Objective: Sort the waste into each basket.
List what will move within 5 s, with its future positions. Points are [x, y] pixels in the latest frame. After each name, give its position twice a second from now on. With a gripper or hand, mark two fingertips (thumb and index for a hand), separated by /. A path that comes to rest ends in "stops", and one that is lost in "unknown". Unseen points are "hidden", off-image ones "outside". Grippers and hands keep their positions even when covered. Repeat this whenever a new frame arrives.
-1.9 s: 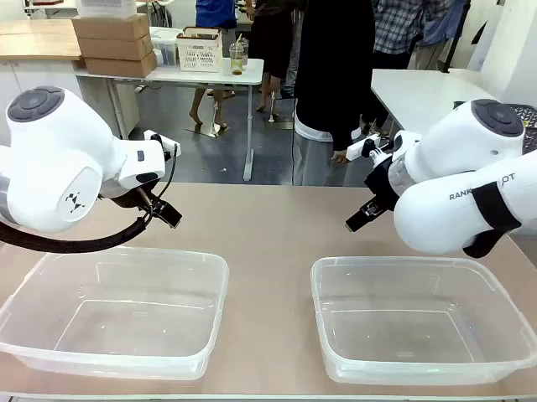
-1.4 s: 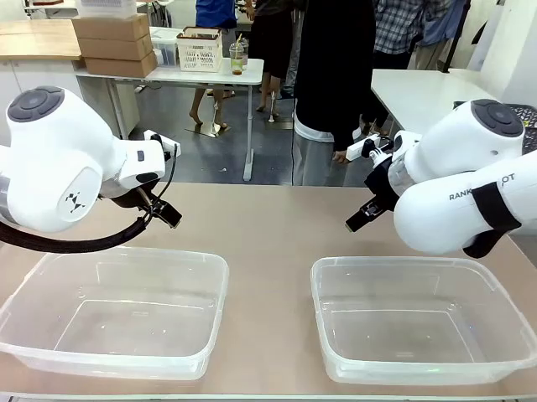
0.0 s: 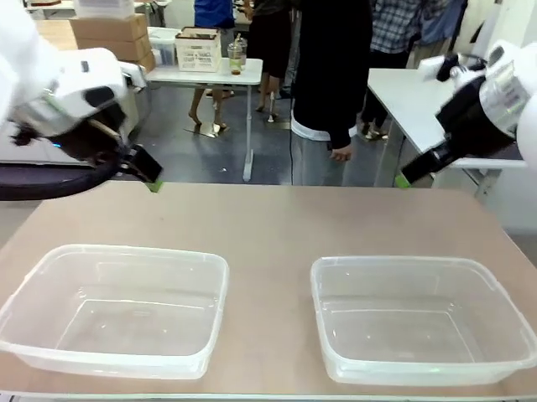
dark gray perforated basket: [499, 137] [499, 137] [483, 156] [448, 196] [435, 211] [435, 211] [435, 211] [435, 211] hidden [435, 211] [435, 211]
crushed red can: hidden hidden [461, 134] [443, 171] [434, 185] hidden hidden hidden hidden hidden hidden
crushed black can: hidden hidden hidden [456, 224] [454, 223] hidden hidden hidden hidden hidden [441, 223]
hand on the right: [331, 156]/[338, 161] [412, 125]/[420, 130] [460, 119]/[470, 124] [453, 152]/[467, 157] [450, 169]/[464, 179] [438, 188]/[451, 198] [427, 207]/[438, 218] outside outside outside outside
robot's left gripper: [156, 188]/[117, 174] [150, 153]/[123, 155] [13, 37]/[39, 90] [38, 63]/[51, 105] [31, 60]/[45, 104] [40, 110]/[45, 143] outside outside outside outside [36, 259]/outside
robot's right gripper: [434, 168]/[399, 183] [444, 162]/[417, 157] [529, 147]/outside [514, 158]/[518, 118] [519, 158]/[524, 118] [492, 160]/[487, 120] [329, 239]/[290, 228] [315, 261]/[273, 257] [243, 305]/[181, 313] [240, 305]/[179, 307] [245, 310]/[194, 302]

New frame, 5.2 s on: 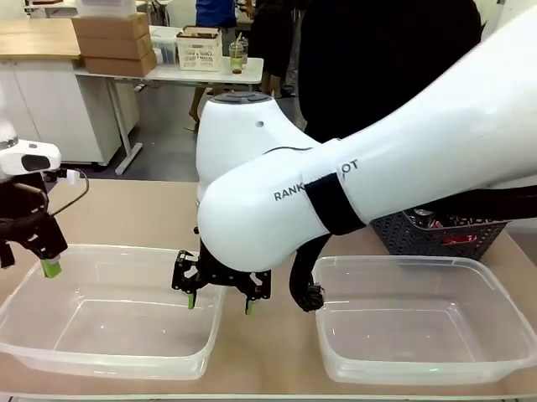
clear plastic bin: [116, 312] [116, 312] [116, 311] [118, 306] [124, 283] [141, 249] [158, 250] [223, 241] [236, 247] [250, 254] [258, 258]
crushed red can: hidden hidden hidden hidden [440, 192] [420, 186] [410, 188] [407, 183] hidden hidden hidden
crushed red can: [458, 236] [458, 236] [456, 233] [455, 219] [455, 218] [455, 223] [454, 221] [453, 226] hidden hidden hidden
crushed black can: [441, 223] [439, 219] [438, 217] [432, 216] [432, 216] [432, 216] [432, 216] [433, 216] [436, 218] [440, 219] [442, 218]
plastic bottle with blue cap: hidden [420, 209] hidden hidden hidden [394, 191] [395, 190] [398, 191] hidden hidden hidden
hand on the left: outside outside outside outside [432, 179]/[431, 189] [429, 172]/[423, 183] [433, 180]/[434, 195] [419, 165]/[419, 176] outside outside outside
hand on the right: outside [450, 215]/[462, 228] [445, 214]/[461, 226] outside [457, 206]/[486, 222] [445, 219]/[476, 226] [447, 209]/[467, 225] [437, 222]/[462, 231] [438, 221]/[458, 228] [438, 220]/[455, 225] [438, 214]/[451, 220]
robot's left gripper: [48, 275]/[8, 265] [40, 288]/[36, 287] [48, 284]/[37, 281] [48, 277]/[44, 276] [37, 258]/[32, 258] [50, 214]/[44, 214] [62, 221]/[55, 222] [139, 211]/[134, 211] [170, 217]/[164, 217] stops
robot's right gripper: [245, 311]/[194, 303] [228, 318]/[222, 317] [238, 317]/[221, 316] [229, 317]/[224, 316] [240, 288]/[236, 287] [268, 260]/[263, 260] [276, 248]/[271, 248] [349, 242]/[344, 242] [372, 262]/[367, 262] [366, 266]/[361, 266] [367, 266]/[362, 265]

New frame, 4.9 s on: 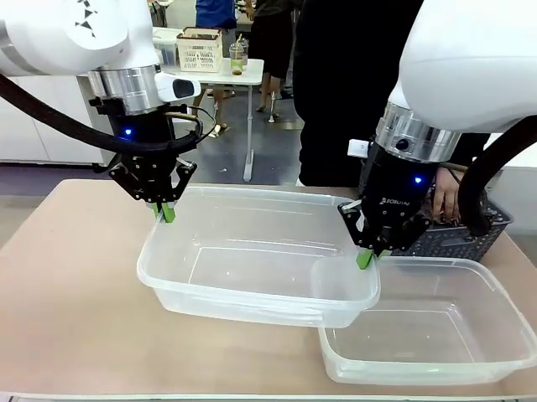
crushed red can: hidden hidden hidden [281, 164] [296, 266] [278, 281] [268, 286] [265, 286] stops
crushed red can: hidden hidden hidden hidden hidden [293, 168] [289, 239] [310, 272] [310, 274] [310, 277] [310, 279]
crushed black can: [442, 219] [442, 211] hidden hidden hidden hidden hidden hidden [281, 197] [286, 246] [287, 247]
hand on the left: outside outside [388, 127]/[388, 141] [285, 151]/[266, 187] [300, 151]/[289, 170] [294, 154]/[282, 183] [303, 194]/[290, 215] [363, 127]/[353, 146] [286, 163]/[259, 187] [279, 141]/[272, 150] [254, 139]/[269, 156]
hand on the right: [436, 217]/[449, 220] [444, 201]/[458, 219] outside outside outside outside outside [387, 98]/[398, 114] outside [435, 147]/[443, 153] [409, 139]/[391, 157]

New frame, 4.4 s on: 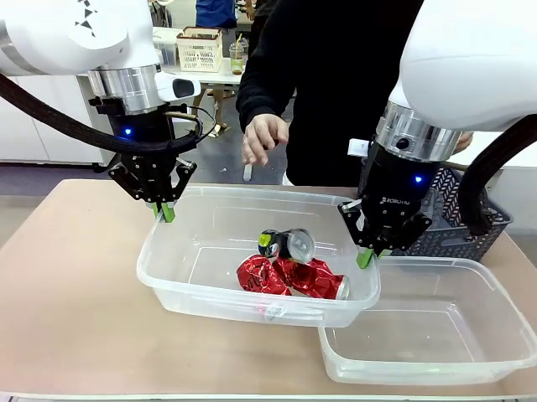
clear plastic bin: [258, 258] [258, 258] [258, 258] [258, 231] [259, 206] [259, 210] [258, 208] [258, 207] [262, 195] [265, 185] [264, 186]
crushed red can: [264, 287] [264, 287] [263, 287] [262, 257] [264, 230] [266, 231] [265, 229] [265, 228] [269, 215] [271, 204] [271, 205]
crushed red can: [310, 277] [310, 279] [310, 280] [306, 255] [302, 232] [302, 233] [301, 232] [301, 230] [303, 216] [304, 204] [304, 204]
crushed black can: [286, 245] [287, 246] [288, 247] [286, 226] [285, 203] [285, 205] [284, 204] [284, 202] [286, 190] [286, 180] [285, 181]
hand on the left: [284, 142]/[273, 148] [259, 139]/[270, 155] [234, 137]/[267, 161] [204, 141]/[243, 166] [195, 146]/[228, 178] [202, 155]/[225, 197] [202, 154]/[224, 195] [203, 153]/[223, 193] [207, 145]/[229, 183] [209, 139]/[233, 173] [209, 140]/[234, 174]
hand on the right: [441, 148]/[453, 152] [414, 141]/[402, 156] [387, 133]/[350, 159] [357, 137]/[322, 173] [336, 151]/[312, 190] [326, 171]/[310, 202] [326, 168]/[309, 200] [328, 164]/[308, 199] [329, 153]/[307, 188] [328, 144]/[305, 177] [326, 144]/[303, 176]
robot's left gripper: [169, 219]/[163, 219] [169, 219]/[163, 219] [169, 219]/[163, 219] [172, 203]/[166, 203] [183, 173]/[178, 173] [184, 177]/[179, 177] [184, 175]/[179, 176] [193, 174]/[169, 175] [202, 148]/[160, 151] [195, 143]/[151, 149] [196, 139]/[153, 145]
robot's right gripper: [367, 265]/[363, 265] [367, 265]/[363, 265] [367, 265]/[363, 265] [362, 247]/[358, 247] [345, 211]/[342, 211] [345, 212]/[341, 212] [345, 212]/[342, 212] [355, 211]/[333, 208] [369, 172]/[345, 165] [393, 170]/[353, 154] [392, 171]/[352, 155]

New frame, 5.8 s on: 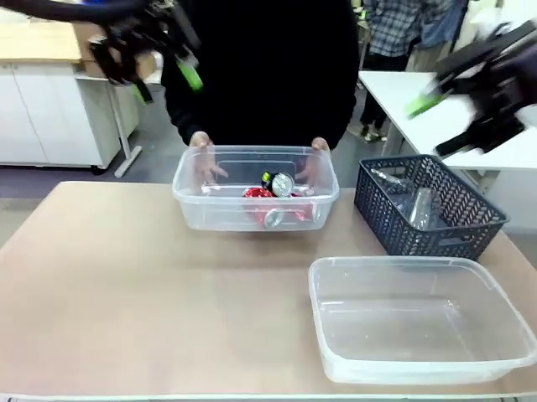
clear plastic bin: [256, 188] [206, 171] [94, 195] [89, 201] [84, 206] [81, 209] stops
clear plastic bin: [422, 320] [422, 320] [422, 320] [422, 320] [422, 320] [422, 320] [422, 320] [422, 320] [427, 322] [400, 304] [351, 271]
crushed red can: [263, 207] [210, 186] [80, 217] [72, 221] [65, 225] [60, 228] stops
crushed red can: [295, 205] [231, 188] [99, 203] [95, 208] [91, 212] stops
crushed black can: [278, 183] [232, 173] [97, 199] [93, 206] [90, 212] [87, 216] stops
plastic bottle with blue cap: [398, 188] [398, 188] [398, 188] [398, 188] [398, 188] [399, 191] [403, 199] [406, 207] [407, 206] [410, 208] [413, 210]
clear plastic cup: [426, 209] [426, 209] [426, 209] [426, 209] [426, 209] [430, 211] [438, 216] [446, 220] [449, 217] stops
hand on the left: [201, 145]/[227, 176] [159, 137]/[157, 163] [122, 144]/[134, 162] outside outside outside outside [415, 199]/[398, 201] [422, 198]/[402, 194] outside outside
hand on the right: [317, 147]/[295, 177] [272, 147]/[272, 183] [240, 159]/[233, 172] [303, 160]/[311, 172] [366, 160]/[389, 173] [405, 165]/[438, 178] [410, 177]/[441, 191] [415, 188]/[444, 203] [420, 187]/[441, 202] [424, 186]/[442, 201] [427, 187]/[443, 200]
robot's left gripper: [196, 90]/[153, 104] [134, 54]/[119, 102] [281, 114]/[242, 158] [385, 270]/[323, 292] [356, 285]/[302, 291] [341, 288]/[293, 282] [345, 313]/[305, 307] [333, 310]/[326, 309] [327, 311]/[322, 310] [331, 299]/[327, 299] [259, 242]/[255, 243]
robot's right gripper: [431, 155]/[403, 117] outside outside/[514, 197] outside outside/[517, 301] outside/[509, 317] [535, 327]/[493, 326] [517, 329]/[509, 329] [515, 318]/[508, 318] outside [479, 287]/[477, 287]

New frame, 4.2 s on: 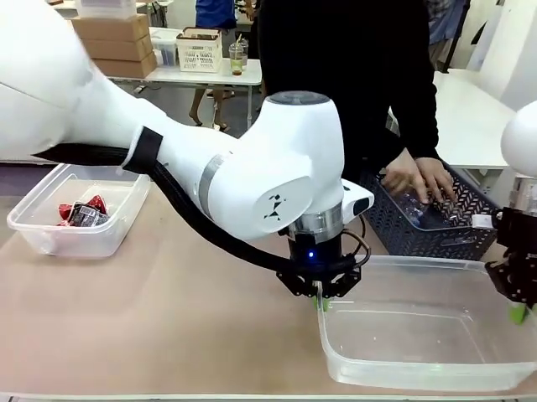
clear plastic bin: [430, 323] [381, 291] [332, 258] [292, 232] [289, 235] [286, 237] stops
clear plastic cup: [409, 203] [411, 206] [413, 208] [415, 209] hidden hidden hidden [287, 116] [276, 196] [273, 238] [241, 247]
plastic bottle with blue cap: [408, 206] [411, 209] [414, 211] [415, 213] [412, 212] [408, 211] [406, 210] [403, 208] hidden [338, 117] [278, 140]
clear plastic cup: [451, 215] [451, 216] [451, 216] [451, 216] [450, 214] [449, 212] [449, 211] [449, 211] [449, 211] [449, 211] [437, 198]
hand on the left: [425, 197]/[404, 191] outside outside outside outside [375, 157]/[369, 168] [352, 140]/[341, 158] [315, 112]/[294, 141] [288, 159]/[277, 184] [327, 115]/[333, 137] [300, 116]/[288, 133]
hand on the right: [422, 186]/[441, 202] [425, 187]/[442, 201] [429, 187]/[444, 199] [430, 190]/[445, 201] [425, 201]/[441, 212] [421, 212]/[438, 223] outside outside outside [354, 116]/[346, 134] [423, 162]/[448, 184]
robot's left gripper: [328, 308]/[324, 307] [315, 280]/[311, 280] [219, 223]/[215, 225] [188, 223]/[184, 224] stops
robot's right gripper: [520, 323]/[517, 322] outside [429, 257]/[426, 257] [384, 225]/[381, 225] [381, 231]/[378, 231] stops

